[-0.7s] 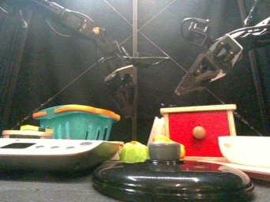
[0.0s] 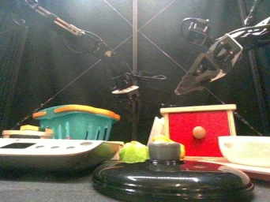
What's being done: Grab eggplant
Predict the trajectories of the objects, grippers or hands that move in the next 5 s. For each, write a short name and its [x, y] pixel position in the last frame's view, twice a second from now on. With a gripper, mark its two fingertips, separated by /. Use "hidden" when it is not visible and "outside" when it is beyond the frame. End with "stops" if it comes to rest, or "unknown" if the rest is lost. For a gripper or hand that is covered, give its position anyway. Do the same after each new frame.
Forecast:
left gripper: [133, 124]/[136, 124] [133, 131]/[137, 130] [132, 138]/[137, 136] [132, 144]/[138, 143] [132, 141]/[137, 140] [134, 138]/[138, 137] [139, 139]/[144, 137] [136, 145]/[142, 143] [132, 147]/[139, 145] stops

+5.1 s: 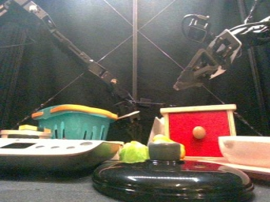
left gripper: [132, 147]/[139, 146] [132, 147]/[139, 146] [133, 145]/[139, 144] [133, 144]/[139, 143] [134, 146]/[140, 145] [134, 150]/[140, 149] [134, 152]/[141, 150] [135, 153]/[141, 151] [136, 152]/[141, 151] [137, 152]/[141, 151] [138, 147]/[142, 145]

